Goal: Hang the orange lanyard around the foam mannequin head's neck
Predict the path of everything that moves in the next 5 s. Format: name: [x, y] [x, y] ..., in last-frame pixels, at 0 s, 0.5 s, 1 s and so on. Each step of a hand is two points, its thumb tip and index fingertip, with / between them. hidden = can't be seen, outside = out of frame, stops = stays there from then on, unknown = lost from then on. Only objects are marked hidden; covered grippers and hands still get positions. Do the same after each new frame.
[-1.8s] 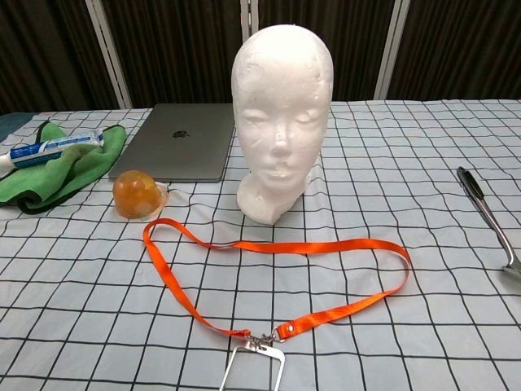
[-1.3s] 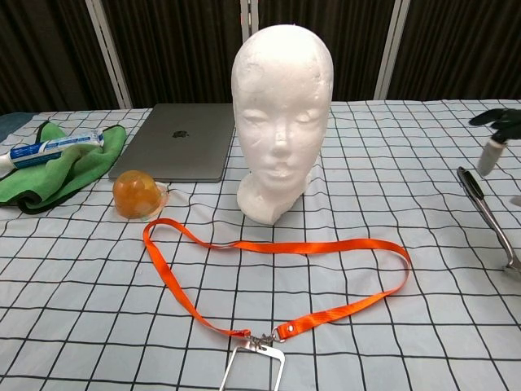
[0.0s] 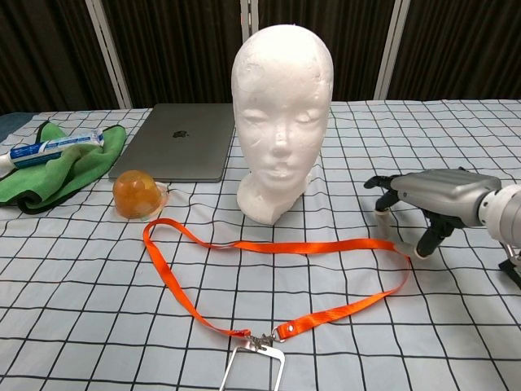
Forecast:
orange lanyard with badge holder: [273, 292] [273, 292] [275, 292] [278, 292] [281, 291] [281, 290] [280, 290] [280, 289] [278, 285] [274, 257] [272, 214]
left robot hand: outside outside outside outside [98, 192]/[125, 158] [168, 219]/[186, 198] [188, 233]/[199, 223] [189, 232]/[195, 227] [176, 217]/[180, 213] [162, 161]/[165, 157] [157, 103]/[160, 99]
right robot hand: [396, 247]/[386, 238] [383, 251]/[376, 242] [382, 252]/[379, 244] [393, 246]/[391, 240] [403, 238]/[404, 232] [400, 232]/[401, 227] [397, 231]/[397, 225] [397, 232]/[398, 226] [399, 229]/[400, 223] [392, 175]/[394, 169] [384, 103]/[386, 98]

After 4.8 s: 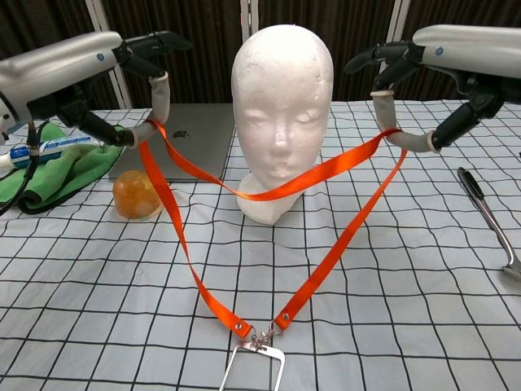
orange lanyard with badge holder: [271, 239] [273, 175] [287, 121] [291, 108] [293, 103] [302, 140] [316, 190] stops
left robot hand: [156, 125]/[160, 121] [158, 72]/[160, 68] [171, 40]/[172, 35] [192, 16]/[192, 10] [194, 29]/[193, 20] [198, 66]/[201, 7] [180, 65]/[189, 5] [147, 59]/[155, 0] outside outside outside
right robot hand: [388, 136]/[389, 131] [378, 54]/[381, 49] [401, 5]/[401, 0] outside outside [405, 36]/[408, 0] [441, 39]/[444, 0] [478, 44]/[484, 0] [486, 83]/[482, 34] [462, 203]/[391, 204] [365, 222]/[307, 223]

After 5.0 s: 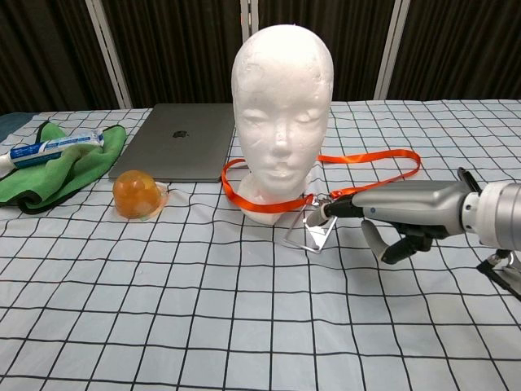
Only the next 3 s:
orange lanyard with badge holder: [317, 192] [316, 194] [315, 203] [313, 213] [316, 228] [321, 238] [322, 239]
right robot hand: [365, 222]/[307, 223] [349, 236]/[300, 238] [361, 261]/[307, 267] [384, 291]/[322, 301] [431, 332]/[358, 344] [483, 346]/[395, 358] [515, 295]/[439, 276]

